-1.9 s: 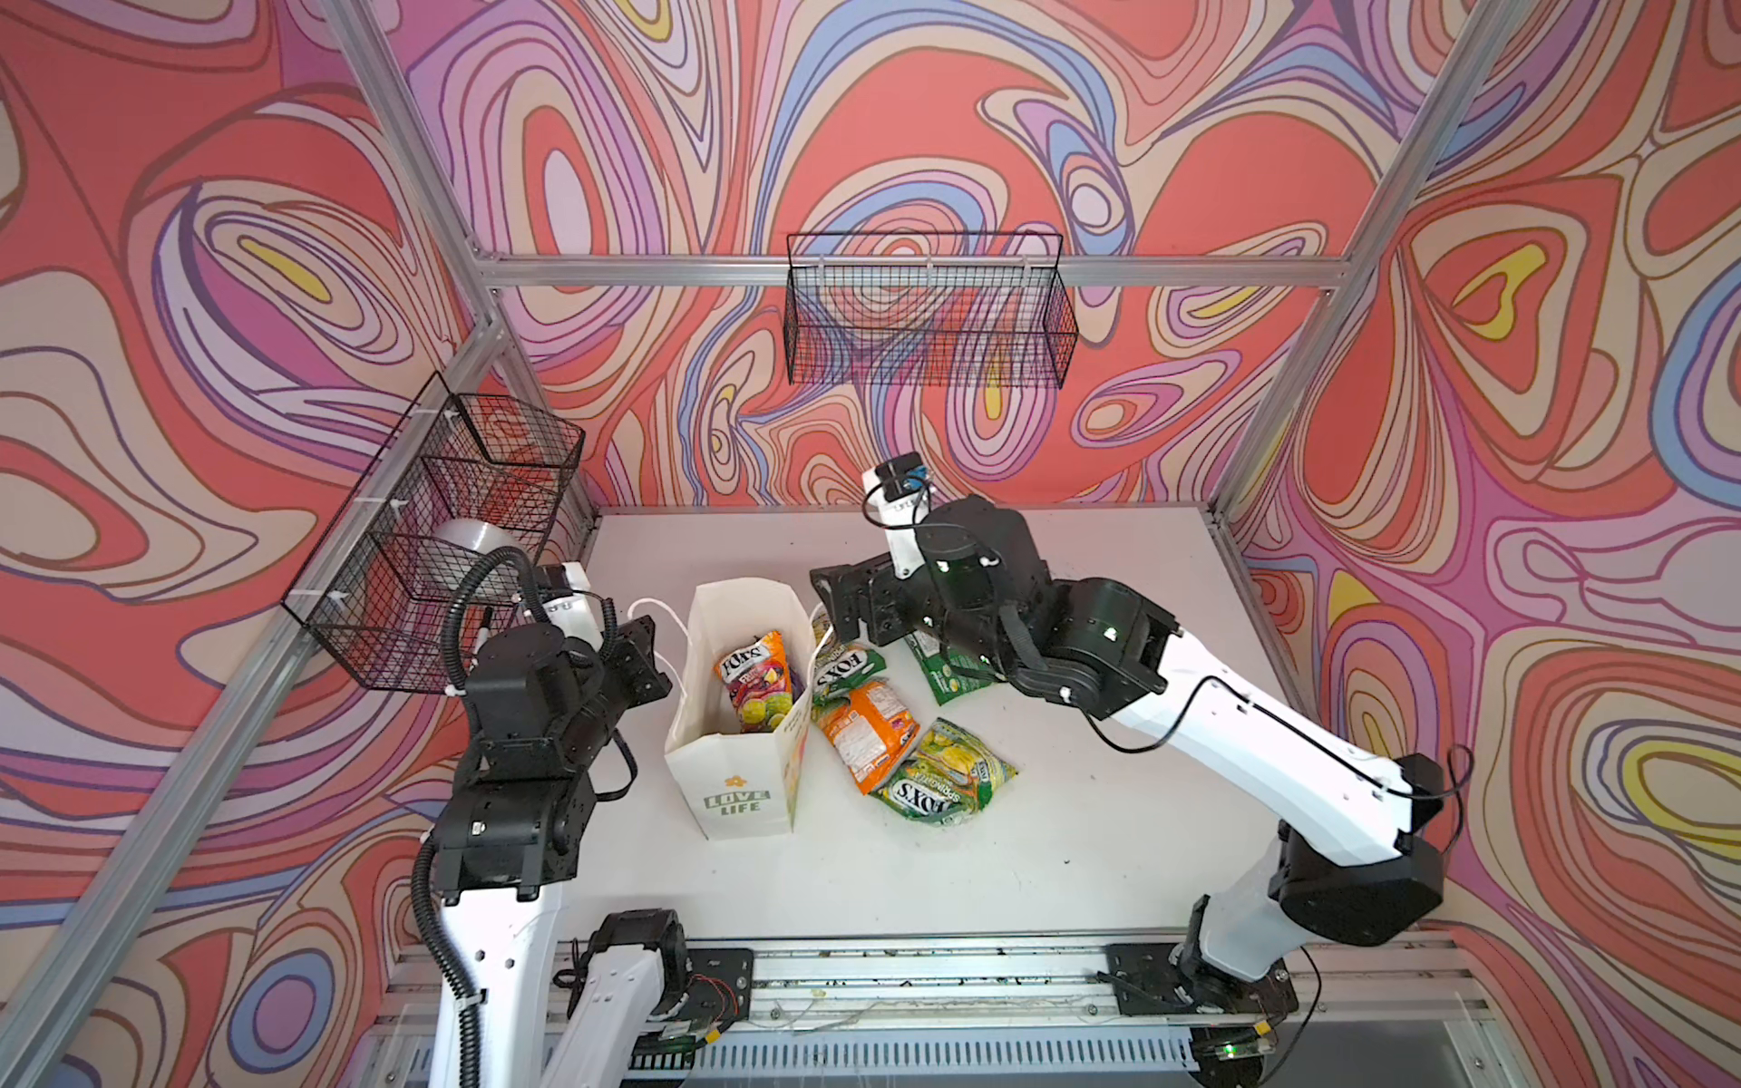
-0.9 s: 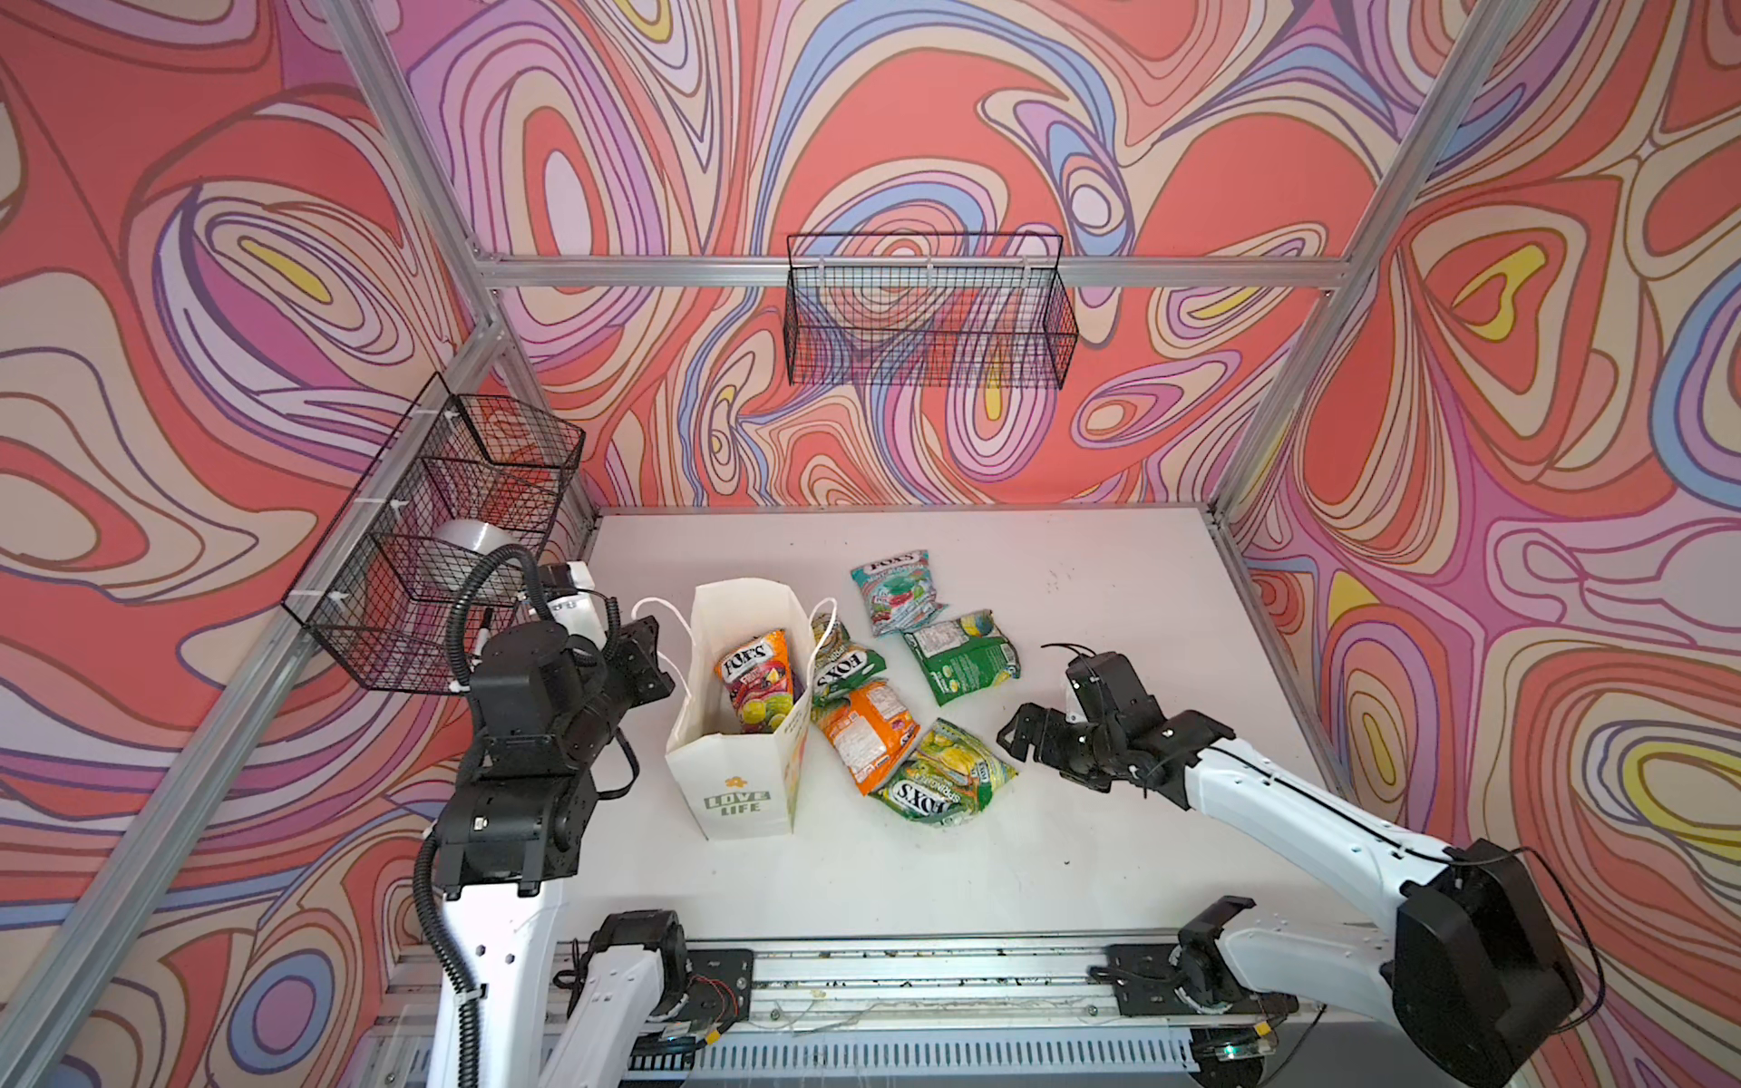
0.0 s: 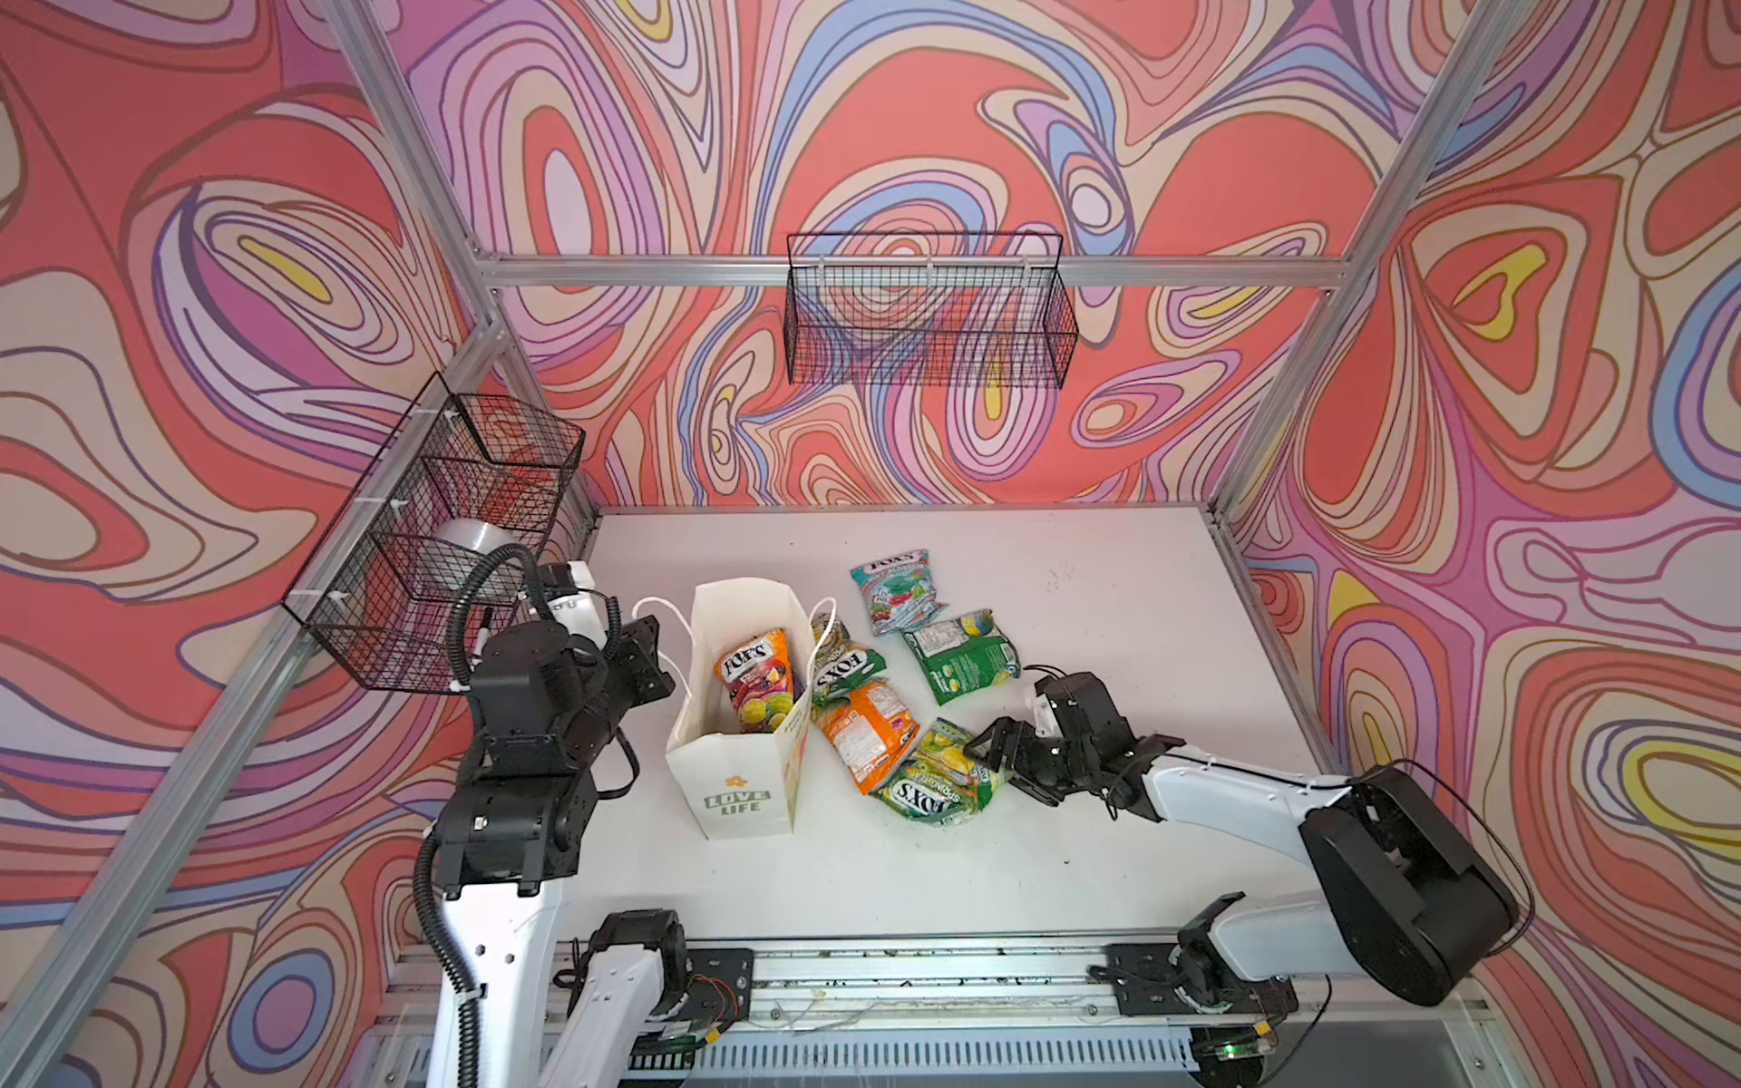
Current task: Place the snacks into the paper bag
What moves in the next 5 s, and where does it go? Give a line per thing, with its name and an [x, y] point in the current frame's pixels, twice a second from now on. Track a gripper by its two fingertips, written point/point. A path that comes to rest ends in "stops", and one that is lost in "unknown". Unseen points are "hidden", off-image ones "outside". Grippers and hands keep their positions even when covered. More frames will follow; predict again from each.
white paper bag: [740, 710] [740, 710] [740, 710] [740, 710] [740, 710] [740, 710] [740, 710] [740, 710] [740, 710] [754, 722] [792, 738]
yellow-green candy packet: [939, 775] [935, 773] [944, 752] [962, 711] [970, 615] [913, 534] [817, 511] [749, 582] [752, 645] [760, 695] [785, 717]
orange and white snack packet: [868, 732] [868, 732] [868, 732] [868, 732] [868, 732] [868, 732] [868, 732] [868, 732] [868, 732] [888, 738] [952, 752]
orange and pink Fox's packet: [756, 680] [756, 680] [756, 680] [756, 680] [756, 680] [756, 680] [756, 680] [756, 680] [756, 680] hidden [822, 701]
robot's right gripper: [965, 752]/[1002, 776] [963, 765]/[978, 775] [969, 747]/[971, 747] [987, 697]/[988, 698] [1006, 613]/[1008, 613] [990, 516]/[992, 516] [826, 496]/[828, 496] [773, 565]/[775, 564] [763, 612]/[765, 611] [695, 637]/[754, 611] [760, 609]/[839, 574]

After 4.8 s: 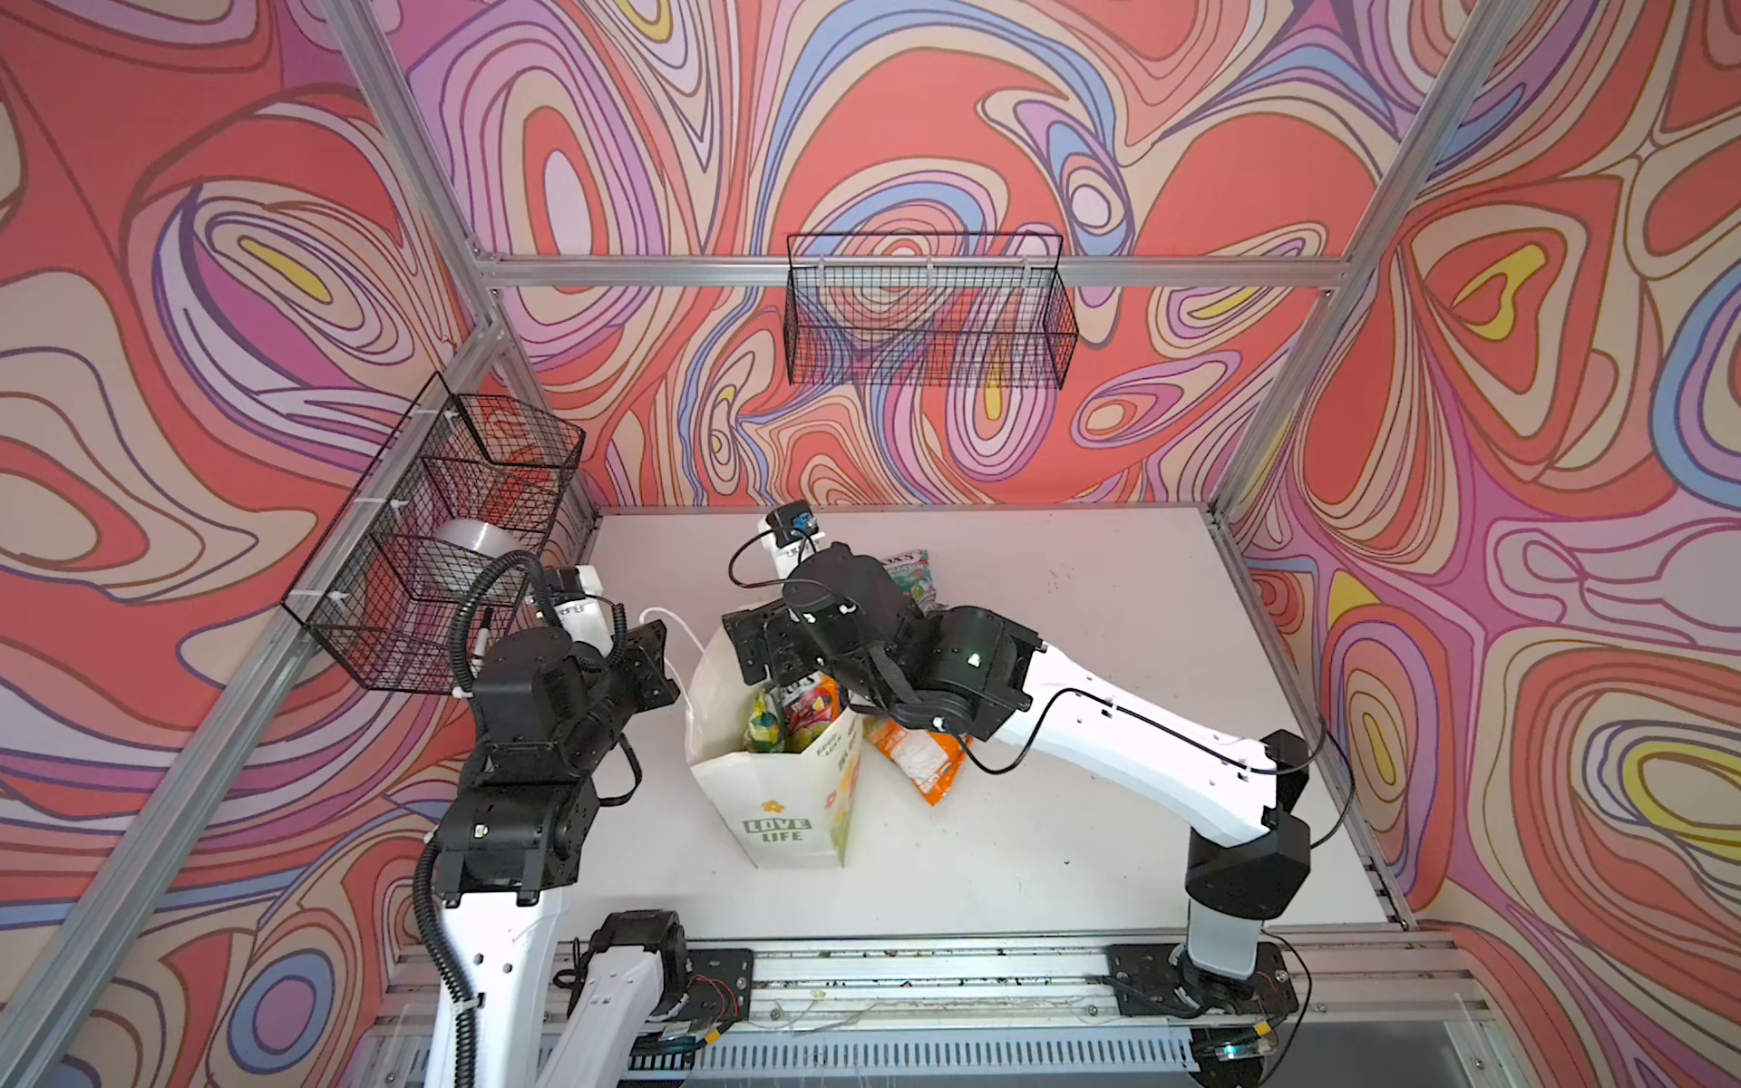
white paper bag: [775, 740] [816, 735] [806, 724] [813, 718] [815, 712] [818, 707] stops
yellow-green candy packet: [770, 721] [808, 711] [788, 705] [791, 704] [792, 703] [794, 701] [808, 699] stops
orange and white snack packet: [919, 748] [1001, 758] [1014, 756] [1015, 756] [1015, 756] [1015, 756] [1015, 756] [1014, 756] [1008, 756] [1004, 749] [980, 677]
orange and pink Fox's packet: [808, 707] [844, 692] [826, 681] [832, 683] [832, 681] [835, 680] [852, 683] stops
robot's right gripper: [728, 618]/[805, 585] [749, 604]/[828, 566] [716, 584]/[781, 555] [718, 578]/[755, 560] [848, 496]/[928, 487] [963, 610]/[1037, 618] [1016, 586]/[1080, 613] [1040, 710]/[1098, 749] [1019, 731]/[1068, 771] [1012, 730]/[1038, 752] [1024, 700]/[1029, 703]

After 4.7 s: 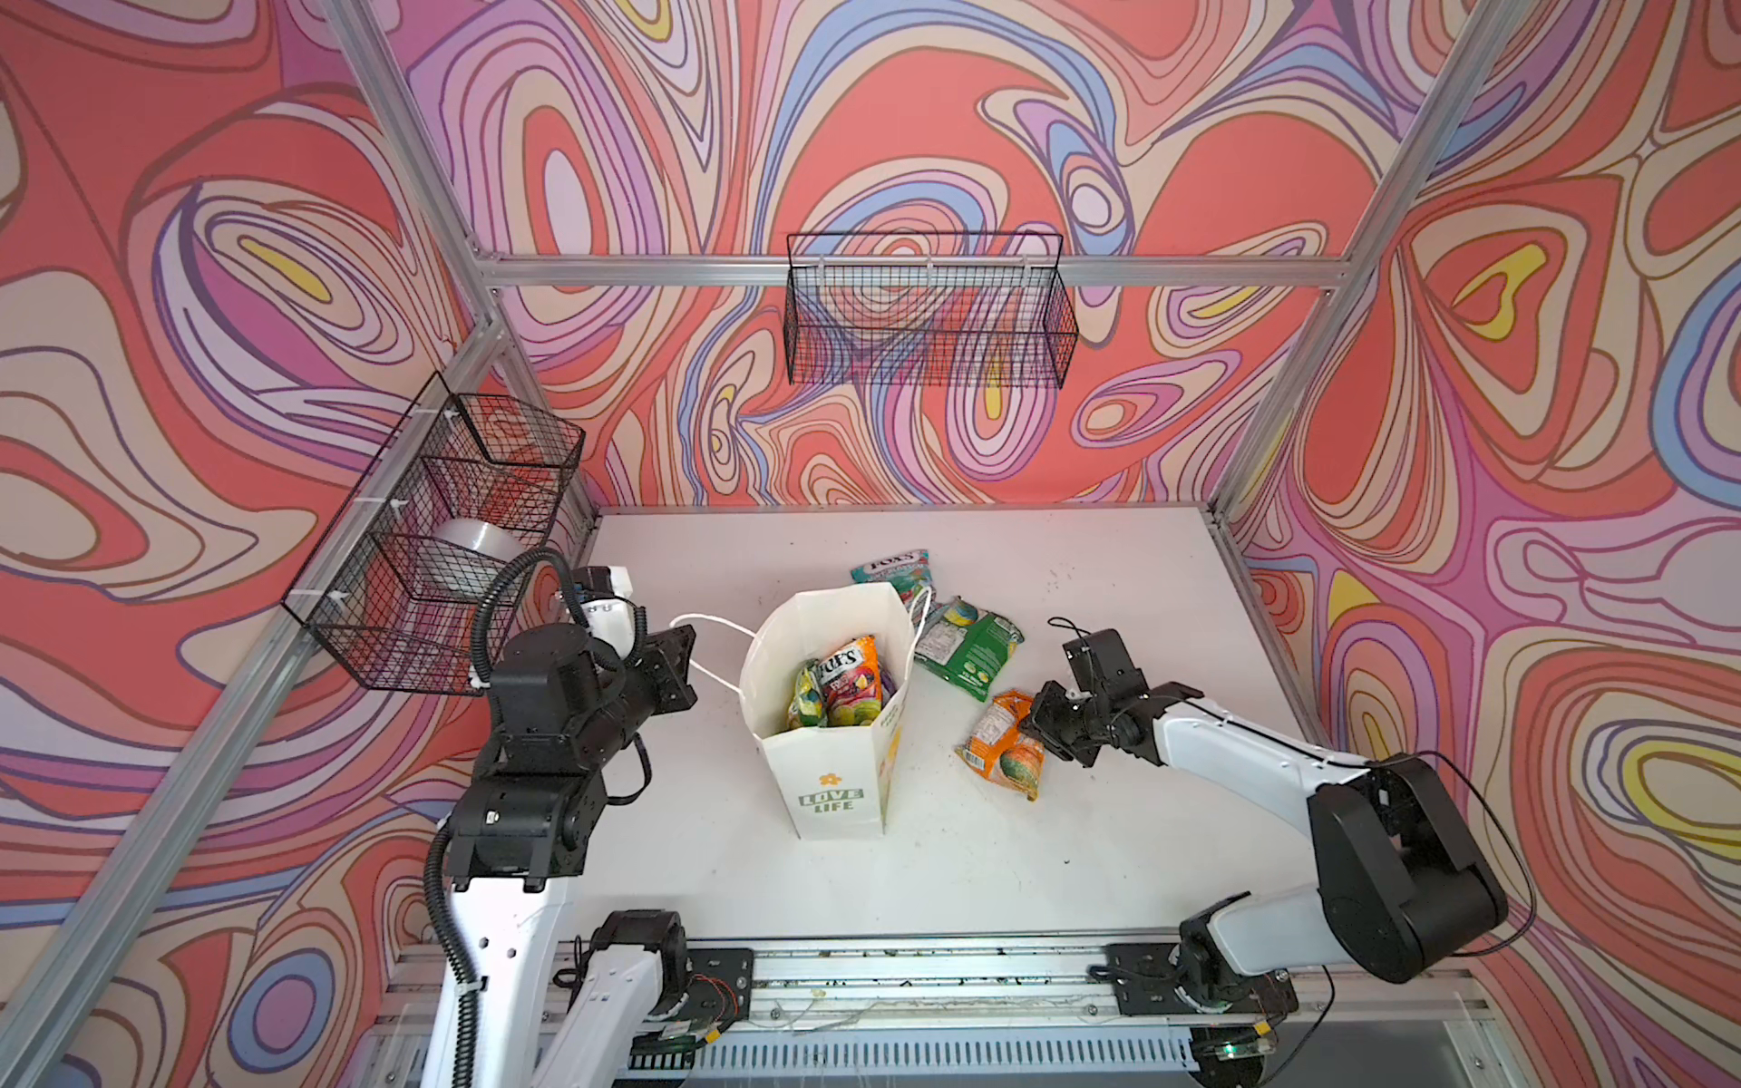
white paper bag: [830, 707] [830, 707] [830, 707] [830, 707] [830, 707] [830, 707] [830, 707] [831, 707] [843, 693] [907, 656] [1072, 602]
yellow-green candy packet: [808, 699] [808, 699] [808, 699] [808, 699] [808, 706] [803, 713] [800, 709] [800, 704] [804, 682] [862, 639] [1015, 596]
orange and white snack packet: [1004, 745] [959, 617] [915, 488] [827, 578] [818, 642] [827, 669] [841, 678] [846, 677] [853, 660] [911, 619] [1073, 572]
robot's left gripper: [688, 631]/[688, 631] [688, 631]/[688, 631] [691, 632]/[691, 632] [693, 632]/[693, 632] [694, 632]/[694, 632] [693, 632]/[693, 632] [693, 632]/[693, 632] [694, 632]/[694, 632] [699, 629]/[699, 629] [844, 536]/[845, 536] [1026, 519]/[1026, 519]
robot's right gripper: [1021, 726]/[1029, 733] [1029, 626]/[1034, 629] [960, 455]/[965, 456] [813, 582]/[818, 580] [829, 628]/[834, 626] [815, 632]/[845, 621] [843, 562]/[888, 547] [924, 574]/[996, 574] [906, 623]/[906, 623] [1011, 498]/[1011, 498] [1184, 446]/[1184, 446]

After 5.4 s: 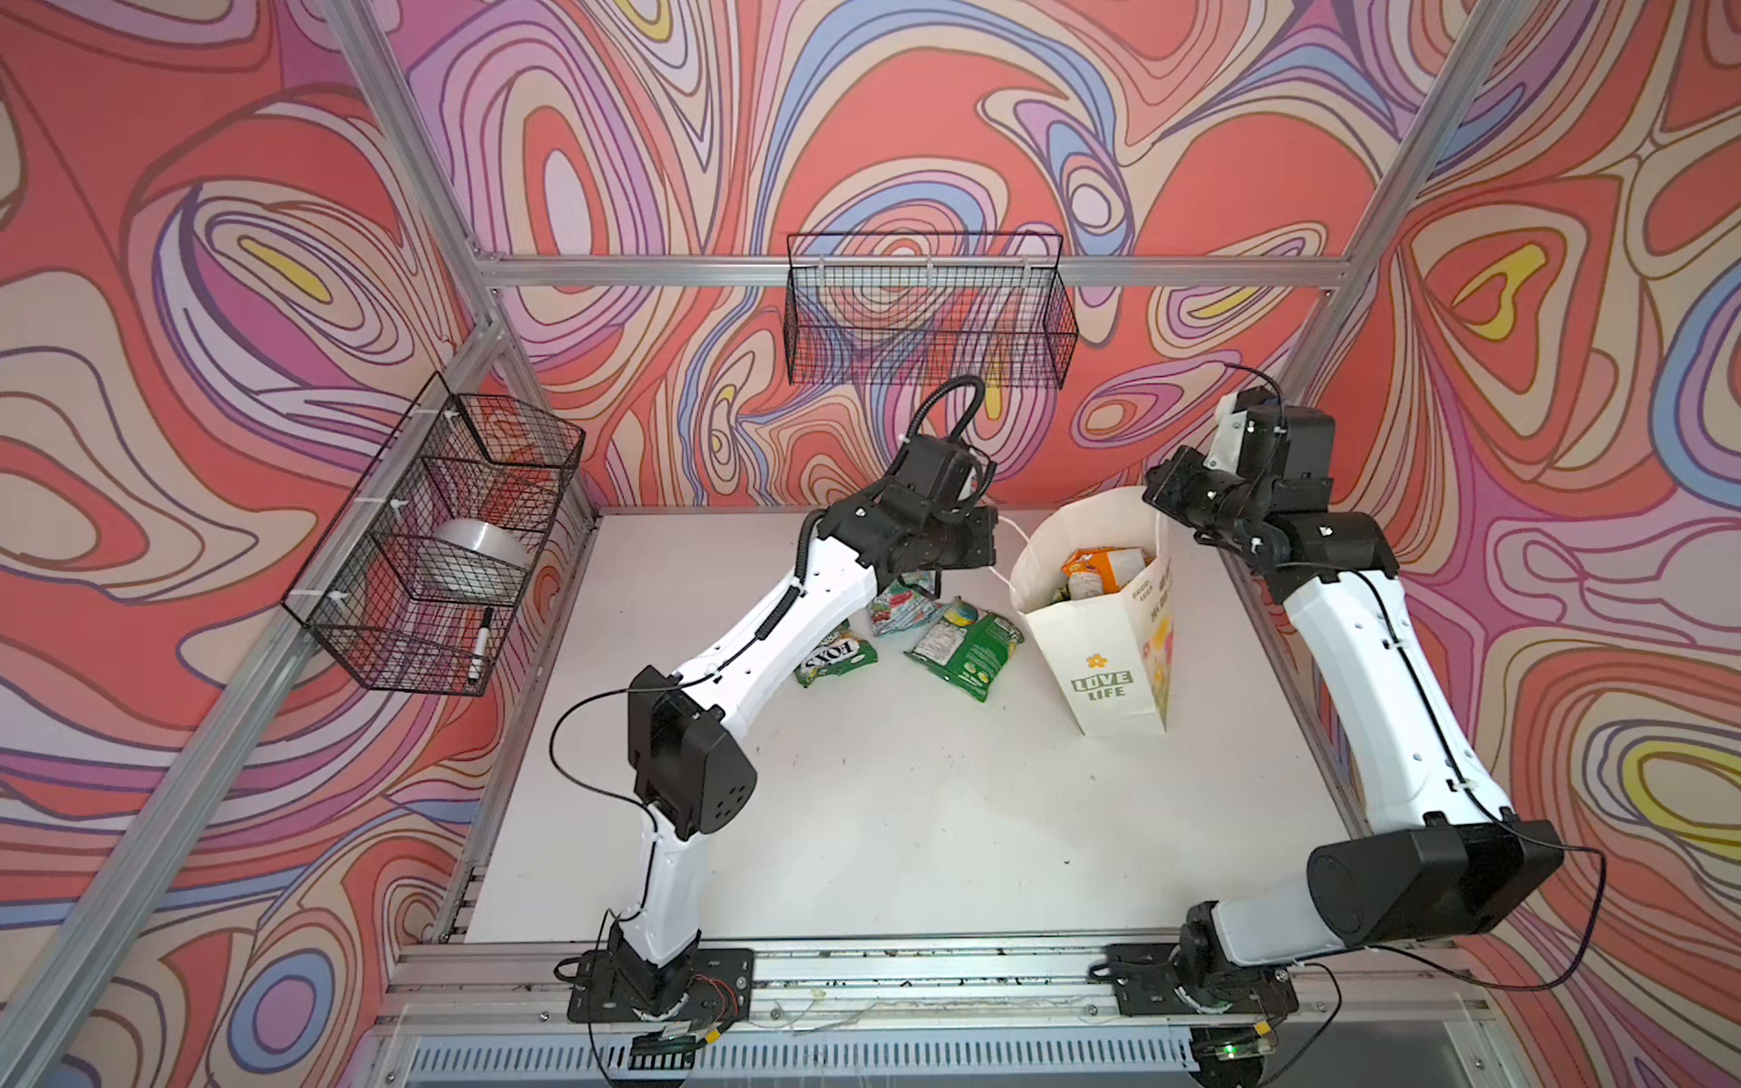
white paper bag: [1099, 609] [1006, 612] [1030, 619] [1053, 640] [1061, 658] stops
yellow-green candy packet: hidden [963, 598] hidden [993, 617] hidden hidden hidden hidden hidden hidden hidden
orange and white snack packet: [1102, 579] [1006, 585] [1021, 599] [1045, 621] [1055, 639] stops
dark green snack packet: [966, 647] [909, 656] stops
robot's left gripper: [991, 542]/[991, 542] [895, 541]/[895, 541] [972, 570]/[972, 570] [1006, 583]/[1006, 583] [1001, 575]/[1047, 581] [854, 542]/[933, 559] [803, 641]/[875, 645] [795, 692]/[862, 682] [773, 660]/[835, 652] [779, 631]/[838, 633] [789, 639]/[813, 637]
robot's right gripper: [1150, 473]/[1150, 473] [1084, 483]/[1084, 483] [1117, 510]/[1117, 510] [1143, 520]/[1143, 520] [1155, 506]/[1205, 534] [1175, 557]/[1235, 584] [1128, 605]/[1151, 612] [1137, 618]/[1137, 618] stops

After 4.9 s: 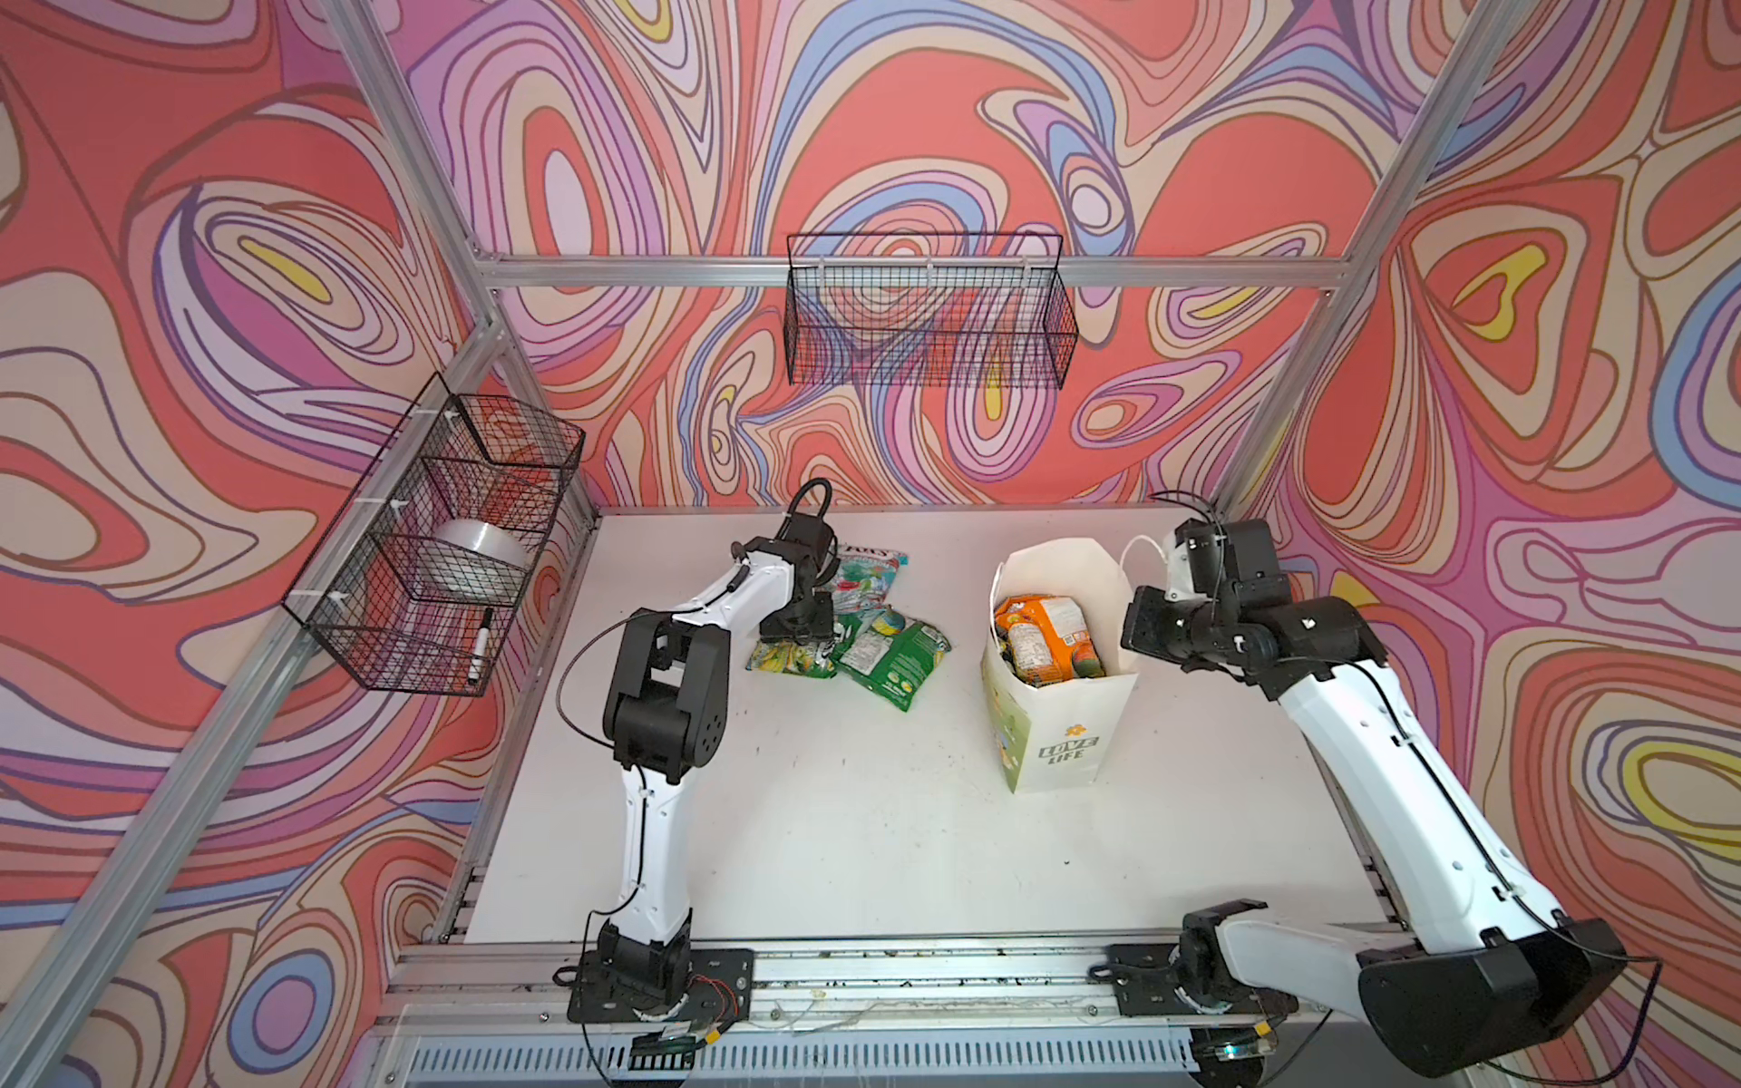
green and yellow Fox's packet: [797, 647] [797, 653] [789, 666] [789, 666] [790, 664] [800, 661] [808, 588] [950, 530] [1060, 564] [1075, 580] [1062, 616]
robot's left gripper: [785, 638]/[821, 636] [793, 645]/[793, 645] [769, 641]/[805, 635] [739, 676]/[799, 665] [752, 672]/[797, 658] [774, 667]/[782, 664] [776, 594]/[783, 592] [977, 502]/[986, 503] [1036, 558]/[1045, 559] [1029, 574]/[1041, 576] [1021, 586]/[1059, 598]

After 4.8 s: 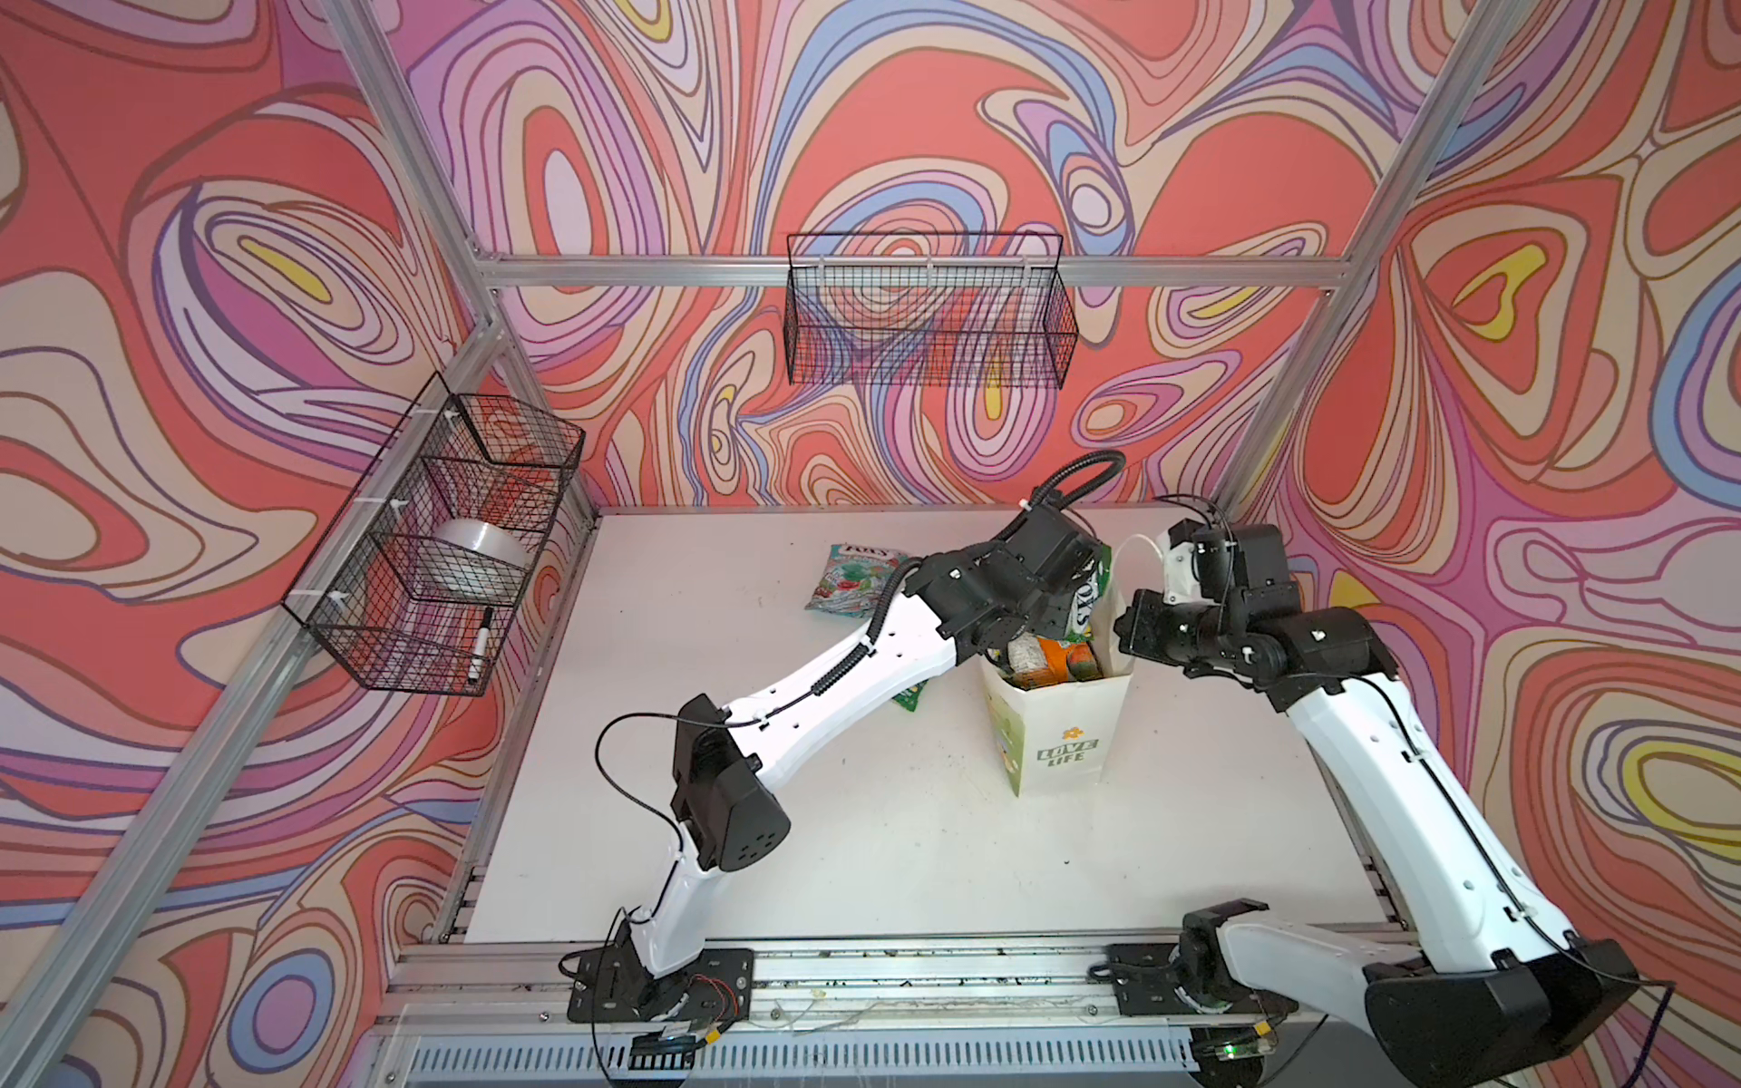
green and yellow Fox's packet: [1072, 598] [1047, 642] [1047, 642] [1042, 636] [1061, 638] stops
robot's left gripper: [1024, 585]/[1054, 593] [1052, 593]/[1094, 609] [1036, 578]/[1094, 605] [838, 572]/[920, 587] [842, 643]/[910, 644] [832, 672]/[893, 668] [840, 652]/[898, 656] [858, 651]/[905, 655] [881, 659]/[893, 659] [882, 647]/[887, 646] [859, 616]/[864, 616]
robot's right gripper: [1116, 625]/[1116, 625] [1118, 622]/[1118, 622] [1119, 621]/[1119, 621] [1121, 619]/[1121, 619] [1151, 613]/[1151, 613] [1147, 605]/[1147, 605] stops

